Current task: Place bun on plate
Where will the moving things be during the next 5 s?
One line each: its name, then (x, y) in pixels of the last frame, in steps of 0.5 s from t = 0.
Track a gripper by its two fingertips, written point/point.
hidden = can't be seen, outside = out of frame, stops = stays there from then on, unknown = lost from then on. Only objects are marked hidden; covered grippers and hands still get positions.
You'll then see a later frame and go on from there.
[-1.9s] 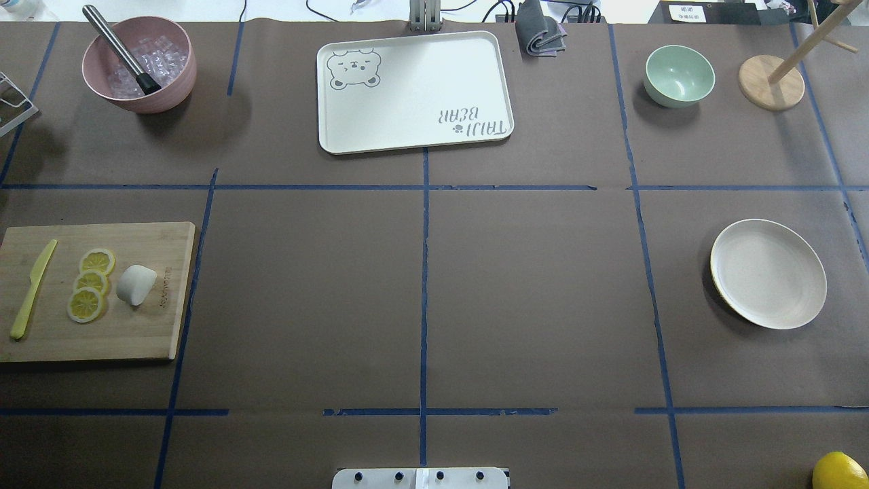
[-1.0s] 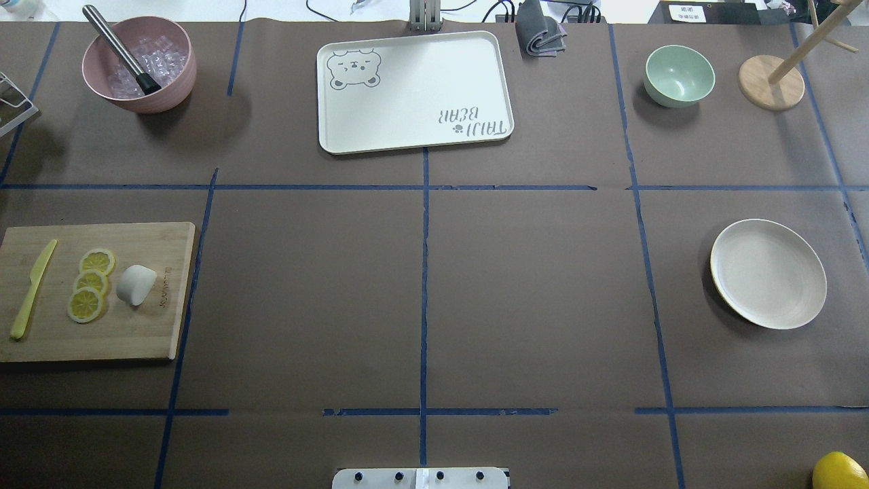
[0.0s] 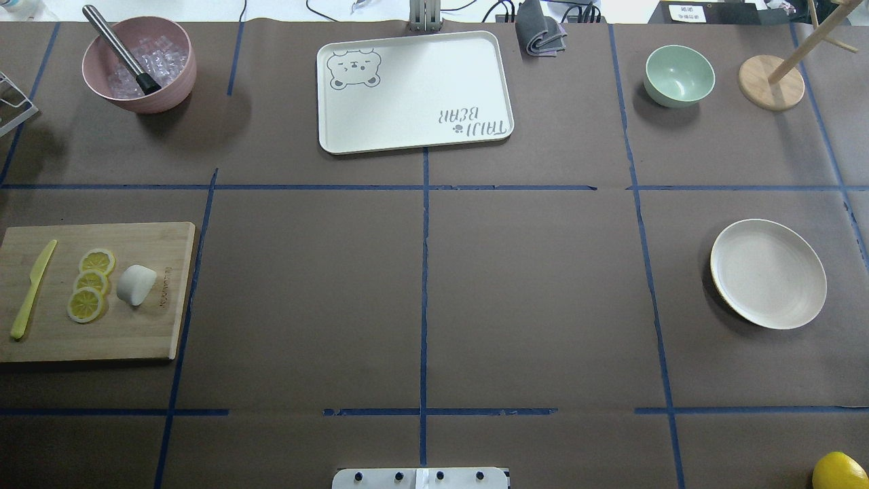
round white plate: (769, 273) (769, 273) (769, 273) (769, 273) (769, 273) (770, 273) (771, 273) (693, 238) (606, 201) (490, 221) (428, 237)
robot's right gripper: outside outside (862, 249)/outside (813, 259)/(858, 263) (797, 271)/(840, 274) (803, 277)/(830, 279) (808, 280)/(820, 281) (781, 261)/(786, 262) (668, 214)/(671, 215) (527, 226)/(529, 227) (480, 251)/(482, 252)

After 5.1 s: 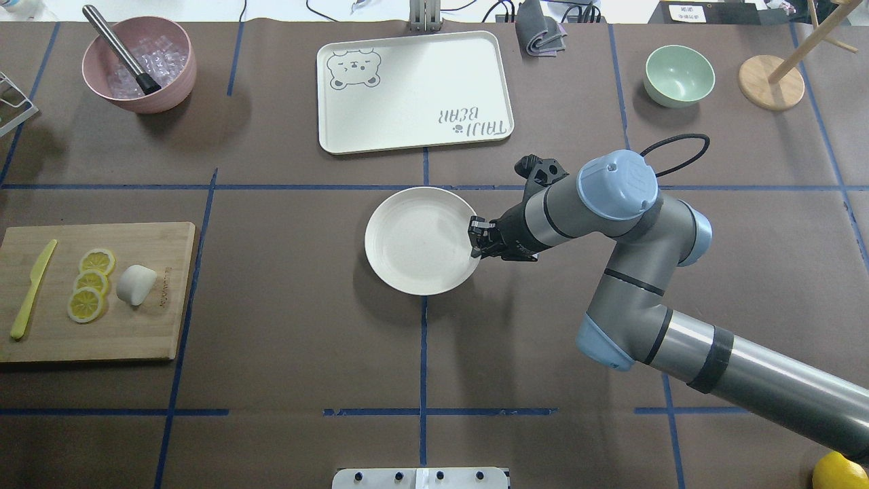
robot's left gripper: outside outside outside outside outside outside (63, 247)/(110, 262) (101, 256)/(148, 272) (107, 269)/(153, 284) (115, 271)/(161, 286) (121, 275)/(162, 289)
robot's right gripper: (475, 253)/(478, 254) (471, 259)/(474, 260) (471, 266)/(474, 267) (464, 260)/(488, 269) (540, 209)/(581, 233) (688, 197)/(728, 217) (805, 244)/(849, 248) outside outside outside outside

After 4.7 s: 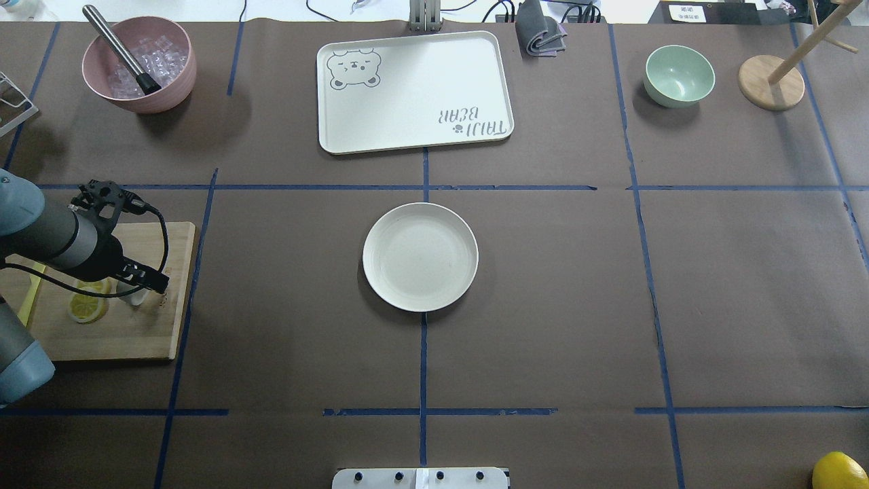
white bun: (136, 284) (136, 284) (139, 284) (151, 279) (227, 272) (369, 269) (421, 264) stops
robot's left gripper: (118, 272)/(163, 287) (123, 277)/(160, 290) (131, 280)/(157, 289) (151, 278)/(162, 281) (244, 261)/(256, 263) (382, 269)/(395, 268) (424, 265)/(437, 264) (423, 263)/(436, 261) (421, 263)/(436, 261) (417, 264)/(436, 261) (405, 260)/(446, 254)

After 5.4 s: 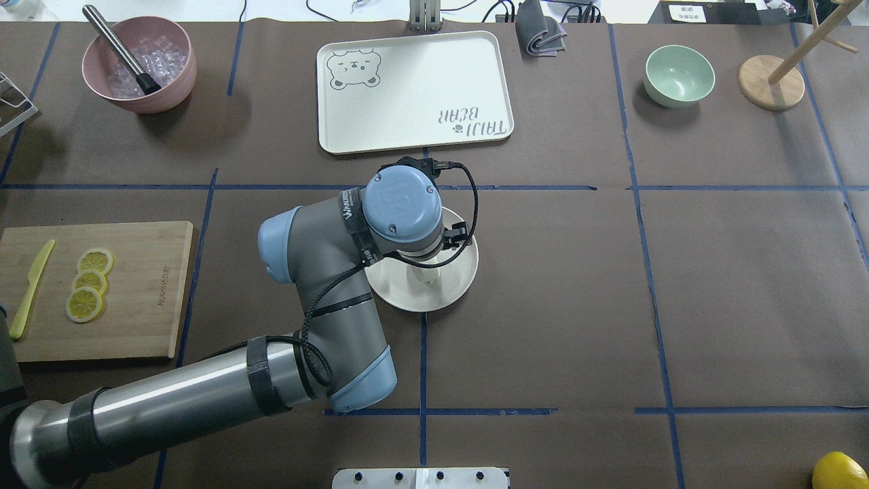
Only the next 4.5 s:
robot's left gripper: (393, 249)/(445, 242) (259, 228)/(317, 236) outside/(55, 207) outside outside outside outside outside outside outside

